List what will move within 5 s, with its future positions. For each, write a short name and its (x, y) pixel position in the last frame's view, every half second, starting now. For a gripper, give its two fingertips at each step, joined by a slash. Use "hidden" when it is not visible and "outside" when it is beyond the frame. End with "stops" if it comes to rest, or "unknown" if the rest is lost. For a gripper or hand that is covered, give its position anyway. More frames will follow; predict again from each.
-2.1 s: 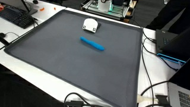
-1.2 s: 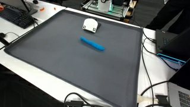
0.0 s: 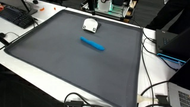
white dough cutter: (90, 25) (90, 25) (90, 25) (90, 25) (90, 26) (89, 25) (88, 24) (86, 23) (87, 15) (94, 11) (99, 17)
gripper: (96, 8)/(94, 15) (96, 12)/(93, 19) (96, 16)/(93, 23) (95, 19)/(92, 26) (93, 21)/(91, 27) (92, 24)/(91, 27) (90, 26)/(90, 27) (87, 24)/(87, 24) (89, 16)/(89, 16) (96, 12)/(97, 12) (102, 17)/(102, 17)

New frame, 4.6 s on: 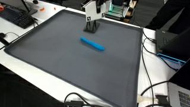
white dough cutter: (95, 11) (100, 18) (102, 22) (103, 25) (103, 31) (101, 38) (100, 43) (99, 45) stops
gripper: (98, 13)/(98, 13) (102, 19)/(103, 19) (103, 22)/(104, 22) (104, 23)/(105, 23) (106, 29)/(107, 29) (103, 36)/(104, 36) (101, 41)/(102, 41) (100, 43)/(101, 44) stops

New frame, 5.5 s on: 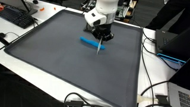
white dough cutter: (100, 45) (102, 43) (104, 41) (103, 40) (101, 38) (97, 39) (97, 40) (96, 41) (96, 42) stops
gripper: (101, 43)/(101, 43) (103, 41)/(104, 41) (105, 39)/(106, 40) (105, 38)/(106, 38) (102, 36)/(103, 36) (98, 36)/(99, 36) (98, 38)/(98, 38) (97, 39)/(98, 39) (97, 40)/(98, 40) stops

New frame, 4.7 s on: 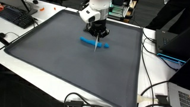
white dough cutter: (97, 43) (97, 43) (97, 43) (98, 42) (96, 41) (93, 38) (92, 39) (91, 40) (91, 41) stops
gripper: (98, 41)/(98, 41) (98, 41)/(99, 41) (99, 41)/(99, 41) (99, 40)/(99, 40) (98, 38)/(98, 38) (94, 36)/(94, 36) (92, 36)/(92, 36) (92, 37)/(92, 37) (92, 38)/(93, 38) (92, 39)/(93, 39) (94, 39)/(94, 39)

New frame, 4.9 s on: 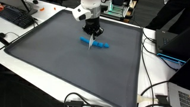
white dough cutter: (92, 41) (92, 41) (91, 40) (87, 38) (84, 36) (84, 38) (84, 39) (86, 39) (86, 40) (86, 35) (85, 26)
gripper: (93, 39)/(94, 39) (94, 39)/(95, 39) (94, 38)/(94, 39) (90, 36)/(91, 36) (85, 34)/(85, 34) (85, 36)/(86, 36) (86, 37)/(86, 37) (87, 37)/(88, 38) (88, 38)/(89, 38) (88, 35)/(88, 35) (87, 26)/(87, 26)

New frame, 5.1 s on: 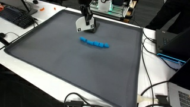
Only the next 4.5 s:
white dough cutter: (85, 24) (87, 22) (87, 23) (88, 24) (89, 24) stops
gripper: (87, 25)/(87, 25) (89, 23)/(89, 23) (89, 24)/(89, 24) (90, 25)/(90, 25) (90, 26)/(90, 26) (90, 26)/(90, 27) (90, 26)/(90, 27) (91, 25)/(90, 28) (90, 16)/(88, 22) (88, 5)/(90, 11)

